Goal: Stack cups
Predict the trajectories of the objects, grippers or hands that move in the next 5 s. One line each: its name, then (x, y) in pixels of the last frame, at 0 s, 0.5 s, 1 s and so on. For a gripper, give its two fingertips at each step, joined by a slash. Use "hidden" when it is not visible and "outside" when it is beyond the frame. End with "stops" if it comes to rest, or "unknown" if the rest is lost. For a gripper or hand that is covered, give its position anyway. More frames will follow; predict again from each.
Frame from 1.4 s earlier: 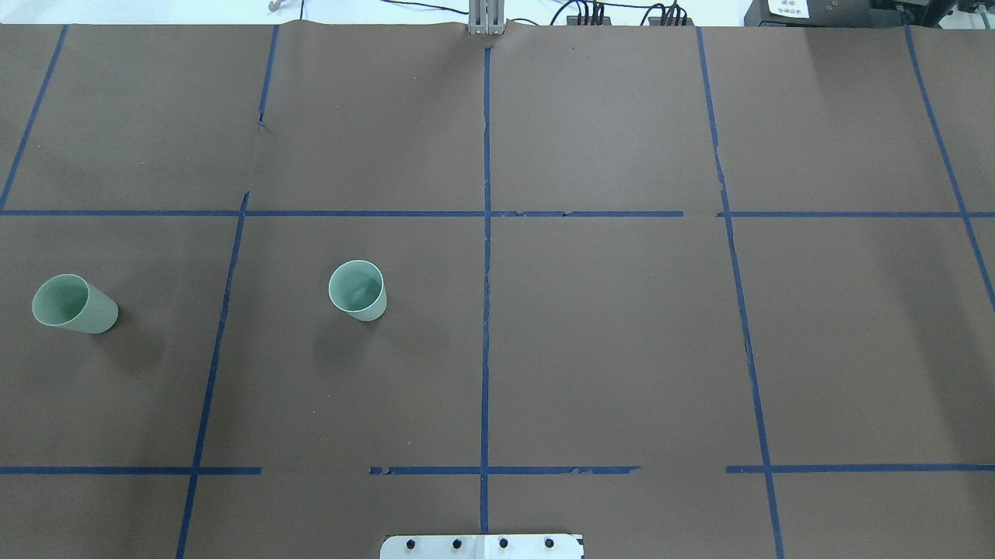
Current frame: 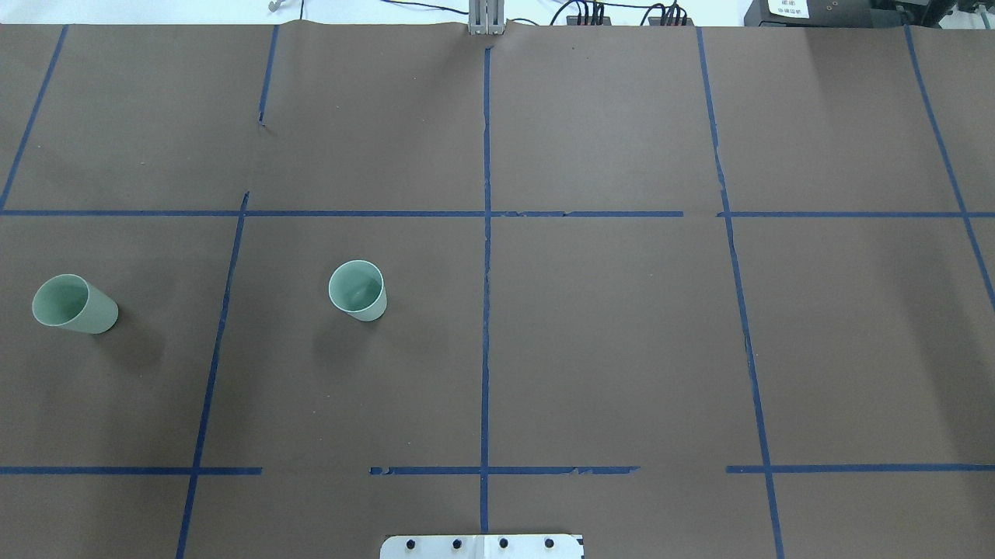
pale green cup: (75, 304) (75, 304) (75, 304) (75, 304) (75, 304) (80, 297) (106, 257) (191, 215) (300, 242) (332, 257) (342, 260)
robot's left gripper: outside outside outside/(37, 284) (3, 299)/(61, 296) (33, 305)/(53, 304) (45, 299)/(46, 298) (66, 262)/(68, 262) (154, 213)/(156, 213) (277, 244)/(278, 244) (302, 263)/(304, 262) (313, 266)/(314, 265)

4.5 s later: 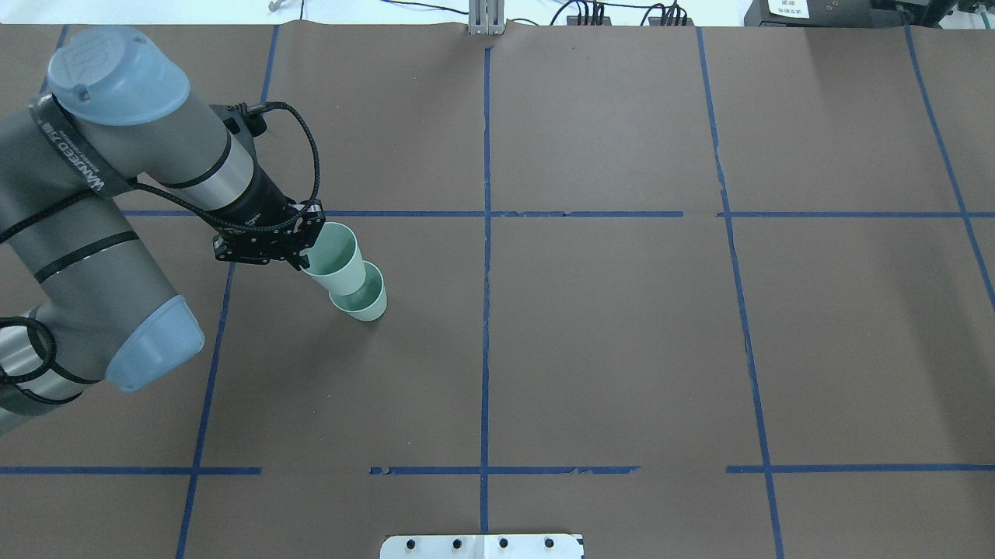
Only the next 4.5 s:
pale green cup: (333, 258) (343, 261) (353, 281) stops
robot's left gripper: (302, 263)/(304, 262) (313, 266)/(314, 265) (310, 265)/(318, 262) (284, 267)/(336, 247) (213, 253)/(280, 242) outside/(65, 236) outside outside stops

